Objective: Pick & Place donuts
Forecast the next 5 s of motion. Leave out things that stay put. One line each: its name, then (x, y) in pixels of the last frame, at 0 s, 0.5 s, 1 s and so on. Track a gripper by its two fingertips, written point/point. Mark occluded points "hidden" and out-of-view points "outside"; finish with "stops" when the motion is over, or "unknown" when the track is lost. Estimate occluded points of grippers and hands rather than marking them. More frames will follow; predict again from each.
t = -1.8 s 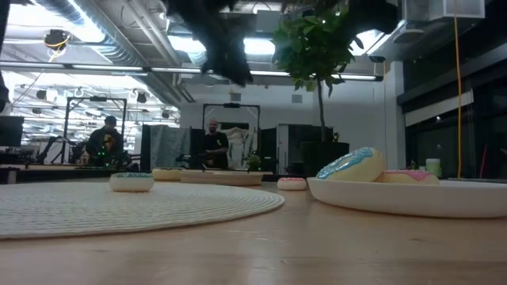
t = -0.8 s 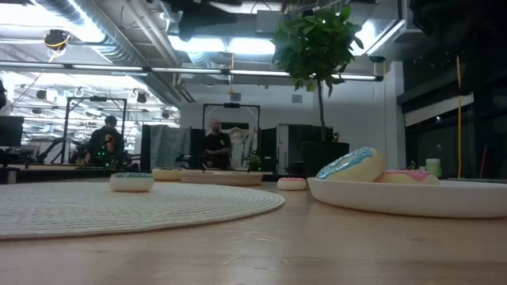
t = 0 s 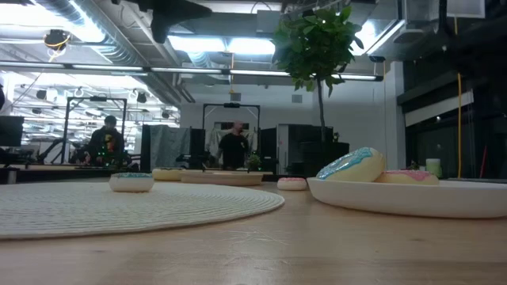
white frosted donut: hidden hidden hidden hidden hidden hidden (493, 174) (458, 135) (418, 93) (405, 73) (401, 62)
robot's left gripper: (212, 10)/outside (208, 6)/outside (208, 7)/outside (208, 8)/outside (208, 8)/outside (208, 9)/outside (207, 14)/outside (203, 45)/(208, 27) (215, 67)/(223, 48) (252, 77)/(259, 59) (303, 69)/(310, 51)
robot's right gripper: outside outside outside outside outside outside (496, 175)/outside (454, 133)/(473, 146) (414, 85)/(426, 103) (400, 56)/(405, 79) (402, 51)/(403, 74)

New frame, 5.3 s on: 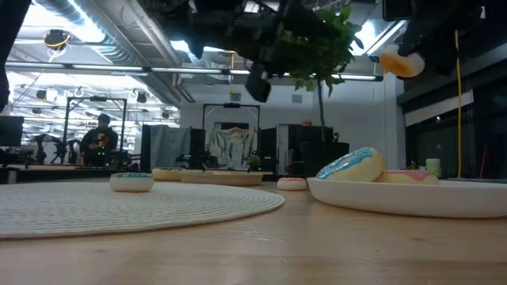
white frosted donut: (402, 61) (398, 60) (394, 58) (386, 59) (374, 61) (370, 57) (367, 51) (365, 47) (362, 51) (343, 87) (300, 115)
robot's left gripper: (335, 55)/(341, 35) (354, 55)/(361, 34) (359, 61)/(368, 39) (361, 59)/(370, 37) (361, 59)/(370, 37) (360, 54)/(369, 33) (363, 47)/(366, 39) (364, 44)/(367, 37) (364, 47)/(366, 41) (342, 91)/(345, 85) (296, 123)/(300, 120)
robot's right gripper: (404, 50)/(404, 74) (407, 49)/(405, 74) (400, 46)/(397, 73) (388, 46)/(386, 74) (372, 47)/(371, 75) (363, 27)/(361, 58) (367, 29)/(363, 59) (379, 26)/(373, 58) (421, 31)/(408, 78) (439, 49)/(423, 89) (440, 59)/(425, 93)

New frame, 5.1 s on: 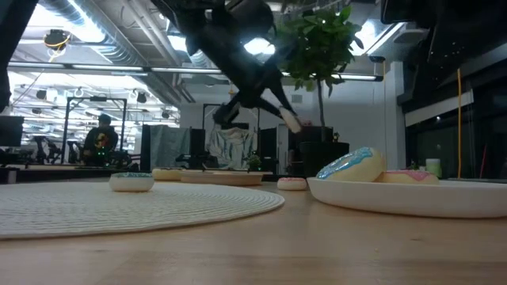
white frosted donut: (291, 120) (262, 139) (234, 158) (219, 166) (207, 171) (200, 174) stops
robot's left gripper: (289, 120)/(293, 116) (250, 141)/(253, 139) (233, 157)/(236, 154) (218, 170)/(223, 167) (204, 178)/(217, 170) (195, 177)/(212, 167) (192, 149)/(206, 139) (195, 104)/(208, 92) (192, 66)/(203, 51) (192, 60)/(202, 45) (192, 61)/(202, 45)
robot's right gripper: (437, 61)/(422, 93) (432, 61)/(420, 93) (427, 62)/(418, 93) (422, 62)/(415, 93) (421, 63)/(414, 93) (420, 63)/(414, 93) (391, 75)/(393, 98) (334, 83)/(345, 106) (306, 146)/(325, 162) (294, 151)/(318, 167) (293, 163)/(317, 179)

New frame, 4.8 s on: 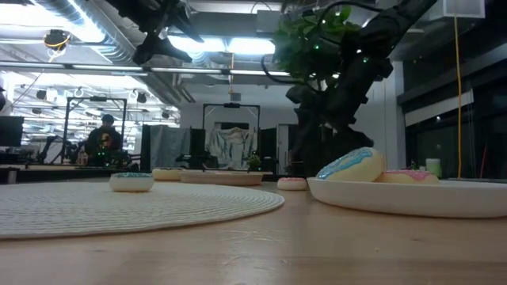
small pink frosted donut: (292, 184) (292, 184) (292, 184) (292, 184) (291, 183) (286, 180) (266, 160) (236, 123) (219, 87) (206, 57) (204, 55)
robot's right gripper: (296, 154)/(320, 169) (293, 169)/(318, 183) (293, 174)/(315, 186) (293, 179)/(314, 191) (300, 184)/(313, 190) (292, 179)/(299, 184) (273, 162)/(279, 168) (240, 119)/(244, 126) (219, 78)/(222, 85) (212, 57)/(215, 64) (209, 50)/(212, 58)

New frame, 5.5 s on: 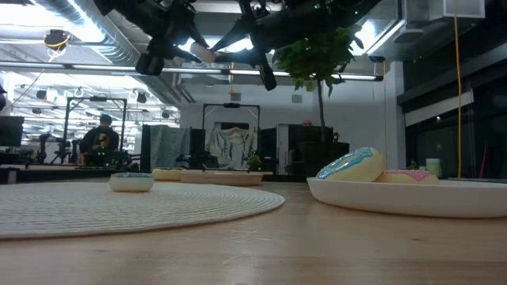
small pink frosted donut: (202, 53) (202, 53) (202, 57) (202, 69) (212, 103) (229, 149) (231, 166) (233, 167) (232, 170) (227, 172) (223, 174)
robot's left gripper: (201, 61)/(208, 49) (202, 59)/(207, 51) (202, 62)/(207, 54) (200, 70)/(205, 63) (216, 104)/(221, 97) (228, 153)/(234, 147) (231, 168)/(236, 162) (234, 172)/(240, 166) (231, 171)/(240, 162) (214, 174)/(225, 164) (209, 163)/(219, 154)
robot's right gripper: (209, 50)/(212, 57) (207, 49)/(216, 67) (208, 48)/(222, 76) (215, 48)/(231, 77) (217, 49)/(235, 79) (221, 55)/(241, 83) stops

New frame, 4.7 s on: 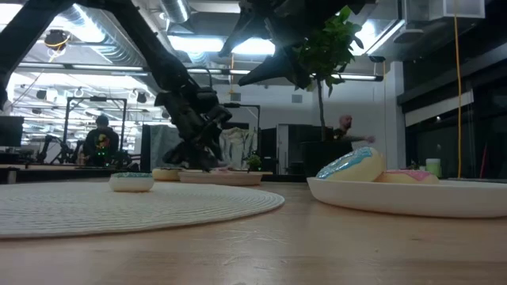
yellow donut with chocolate frosting: (169, 173) (169, 173) (169, 173) (169, 173) (169, 173) (169, 173) (169, 173) (169, 173) (169, 173) (173, 172) (176, 161)
robot's left gripper: (210, 171)/(221, 161) (209, 153)/(219, 144) (183, 138)/(192, 132) (151, 152)/(162, 148) (148, 158)/(160, 153) (150, 170)/(166, 161) (152, 175)/(169, 167) (151, 176)/(168, 169) (153, 180)/(169, 175) (162, 176)/(172, 172) (164, 170)/(171, 167)

